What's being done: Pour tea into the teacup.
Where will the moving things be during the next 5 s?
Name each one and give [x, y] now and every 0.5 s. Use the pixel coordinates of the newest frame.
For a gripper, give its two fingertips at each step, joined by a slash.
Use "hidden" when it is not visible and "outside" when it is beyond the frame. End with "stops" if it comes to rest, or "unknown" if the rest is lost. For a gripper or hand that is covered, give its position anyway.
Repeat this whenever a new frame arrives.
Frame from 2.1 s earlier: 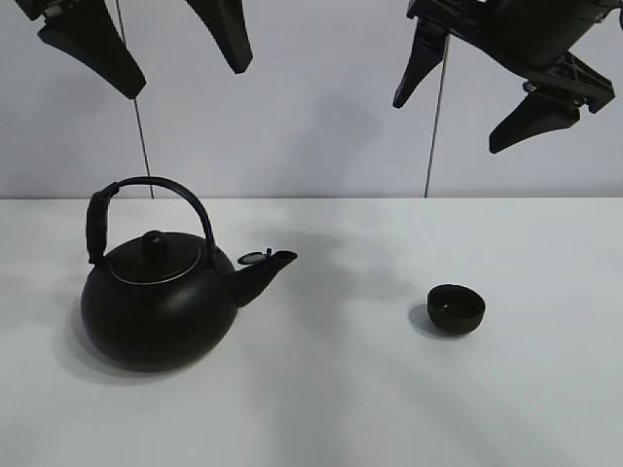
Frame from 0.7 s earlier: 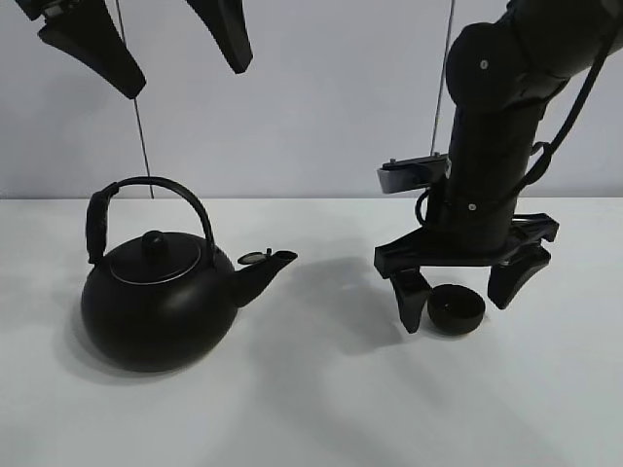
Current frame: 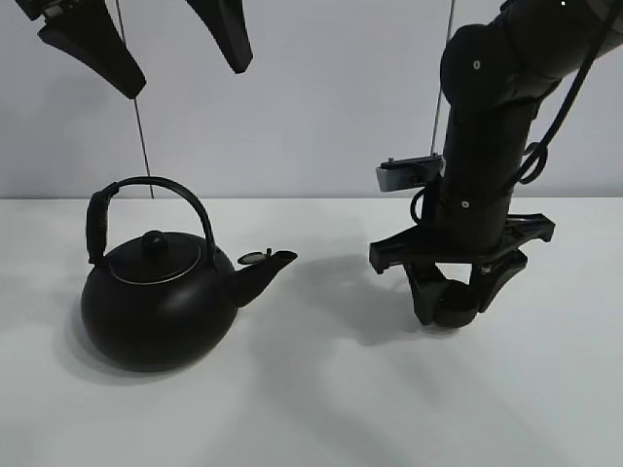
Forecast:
small black teacup: [452, 304] [411, 285] [373, 296] [363, 309] stops
right gripper: [425, 323]/[481, 309] [387, 307]/[438, 288] [351, 321]/[398, 297] [344, 336]/[390, 309] [342, 346]/[396, 313] [354, 310]/[426, 279] [414, 199]/[507, 201] [433, 160]/[534, 180] [426, 154]/[527, 180] [418, 148]/[519, 180] [414, 145]/[515, 180]

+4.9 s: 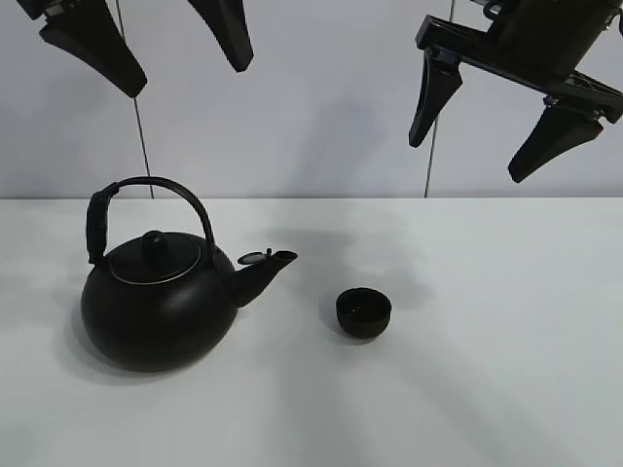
left gripper: [137, 91]/[244, 66] [137, 91]/[244, 66] [139, 89]/[246, 64] [127, 35]/[227, 19] [118, 48]/[144, 36] [106, 131]/[93, 126] [105, 206]/[103, 198] [116, 238]/[128, 217] [121, 261]/[148, 232] [100, 241]/[139, 222] [98, 210]/[140, 202]
right gripper: [414, 145]/[515, 180] [414, 145]/[515, 180] [413, 144]/[514, 179] [410, 138]/[509, 173] [402, 104]/[493, 140] [398, 75]/[483, 112] [397, 65]/[481, 104] stops

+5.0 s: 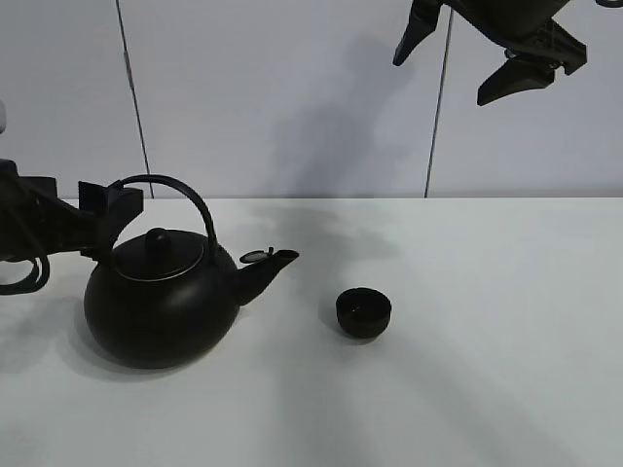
black teapot: [168, 287] [168, 287] [168, 287] [161, 288] [164, 277] [191, 252] [215, 230] [223, 225] [228, 238] [237, 245] [241, 247]
left gripper: [98, 207]/[140, 200] [124, 243]/[147, 221] [125, 255]/[134, 224] [126, 260]/[128, 221] [135, 240]/[138, 204] [162, 216]/[169, 179] [186, 195]/[197, 158] [196, 191]/[205, 156] [204, 204]/[214, 168] [214, 211]/[225, 175] [217, 212]/[229, 176]

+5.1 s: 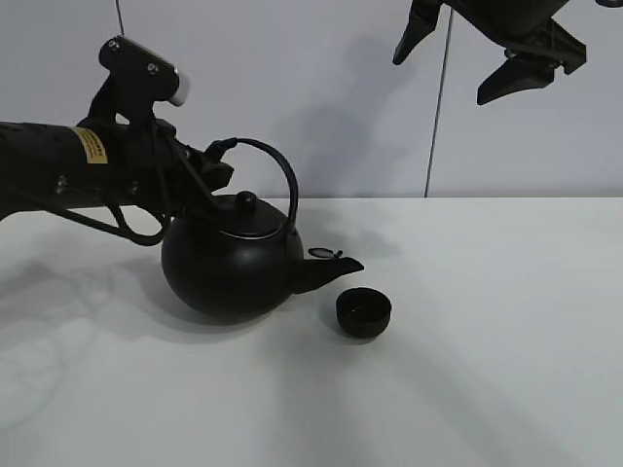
black teapot: [241, 247] [244, 246] [244, 250] [242, 252] [242, 252] [242, 251] [239, 225] [205, 232] [181, 265] [180, 283] [184, 290]
left gripper: [218, 212]/[230, 176] [224, 209]/[236, 173] [225, 212]/[238, 177] [224, 214]/[238, 179] [223, 214]/[237, 179] [223, 214]/[236, 178] [216, 188]/[220, 156] [179, 197]/[175, 166] [154, 233]/[148, 198] [153, 252]/[149, 216] [160, 253]/[157, 214]

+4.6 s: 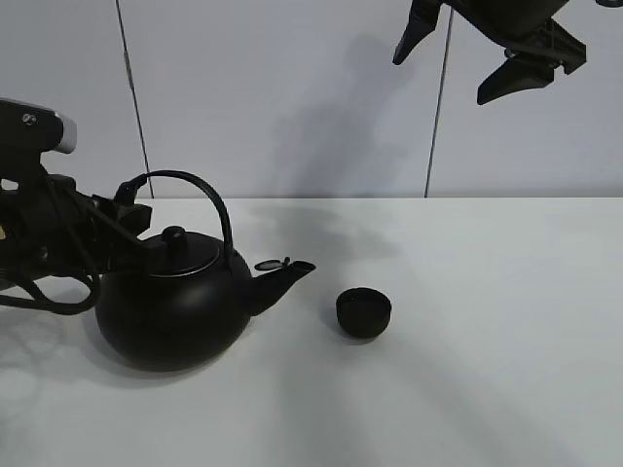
black teapot: [180, 287] [185, 291] [189, 295] stops
left gripper: [153, 256]/[149, 219] [161, 252]/[159, 213] [170, 249]/[169, 207] [169, 251]/[176, 208] [156, 256]/[177, 212] [140, 221]/[145, 193] [127, 161]/[92, 159] [21, 48]/[135, 23] [109, 82]/[217, 53] [125, 97]/[232, 67] [125, 103]/[232, 71]
right gripper: [397, 63]/[480, 102] [397, 63]/[480, 102] [397, 63]/[480, 102] [397, 63]/[480, 102] [397, 63]/[480, 102] [397, 63]/[480, 102] [397, 63]/[480, 102] [397, 63]/[480, 102] [396, 62]/[479, 102] [376, 85]/[462, 140] [357, 97]/[446, 158]

